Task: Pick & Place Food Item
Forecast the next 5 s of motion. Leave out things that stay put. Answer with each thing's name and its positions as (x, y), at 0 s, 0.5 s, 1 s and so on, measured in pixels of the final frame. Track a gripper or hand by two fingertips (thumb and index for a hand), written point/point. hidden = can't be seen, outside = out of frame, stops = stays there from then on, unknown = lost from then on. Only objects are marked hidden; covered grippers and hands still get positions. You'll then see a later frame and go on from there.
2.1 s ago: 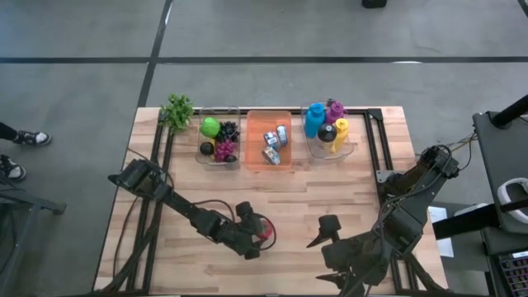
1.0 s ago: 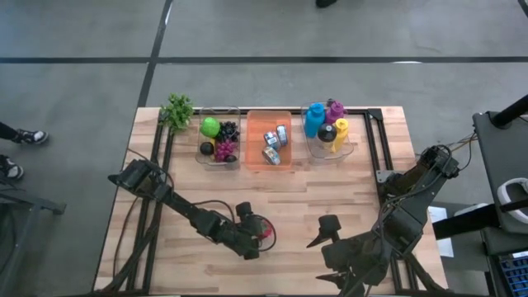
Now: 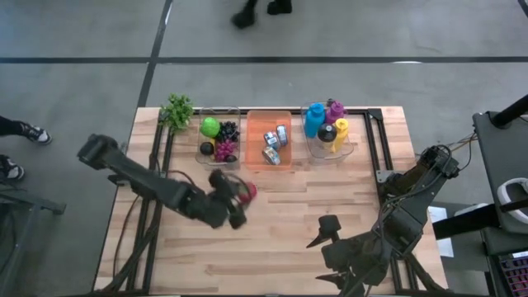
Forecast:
pink dragon fruit: (246, 192) (237, 174) (229, 155) (225, 149) (225, 151) stops
robot's left gripper: (247, 187)/(254, 201) (229, 151)/(240, 160) (218, 147)/(228, 153) (216, 145)/(231, 154) (214, 139)/(231, 150) (216, 147)/(223, 153) (223, 168)/(223, 169) (224, 182)/(224, 183) (216, 186)/(216, 186) (212, 189)/(212, 189) (206, 190)/(206, 191)
robot's right gripper: (317, 277)/(308, 248) (316, 278)/(308, 249) (316, 278)/(308, 249) (316, 278)/(308, 249) (316, 278)/(308, 249) (316, 278)/(308, 249) (316, 278)/(308, 249) (317, 277)/(307, 249) (320, 278)/(309, 250) (328, 273)/(316, 245) (342, 257)/(328, 230)

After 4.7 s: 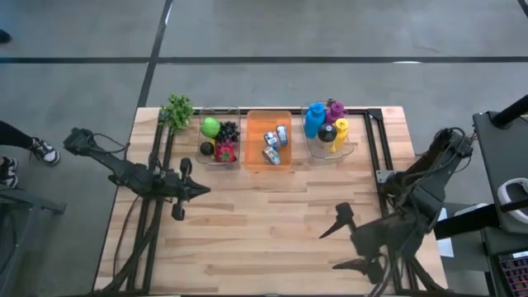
hand on the left: outside outside outside (82, 12)/(78, 17) (153, 11)/(149, 15) (219, 12)/(215, 15) outside (382, 10)/(378, 14) (459, 16)/(452, 20) (483, 12)/(477, 16) outside
robot's left gripper: (211, 190)/(211, 191) (202, 188)/(202, 188) (196, 184)/(196, 184) (199, 186)/(199, 186) (203, 190)/(203, 190) stops
robot's right gripper: (333, 269)/(320, 241) (348, 248)/(334, 222) (356, 235)/(343, 211) (359, 230)/(345, 207) (361, 226)/(348, 203) (364, 222)/(350, 200) (370, 215)/(356, 193) (367, 216)/(353, 195) (359, 222)/(347, 201) stops

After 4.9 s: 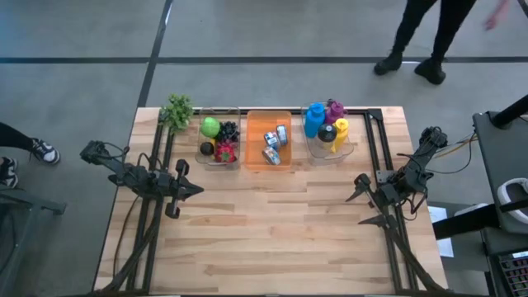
hand on the left: outside outside outside outside outside (155, 2)/(152, 5) (154, 4)/(151, 9) (149, 3)/(146, 7) (144, 2)/(140, 6) (116, 15)/(115, 21) (96, 18)/(96, 24)
hand on the right: (486, 24)/(487, 31) (418, 32)/(421, 38) (320, 33)/(323, 39) (257, 33)/(261, 38) (234, 23)/(238, 28) (220, 8)/(224, 13) (217, 4)/(220, 8) (210, 6)/(215, 11) (204, 9)/(210, 15) outside outside
robot's right gripper: (358, 223)/(346, 202) (352, 216)/(345, 202) (349, 210)/(348, 208) stops

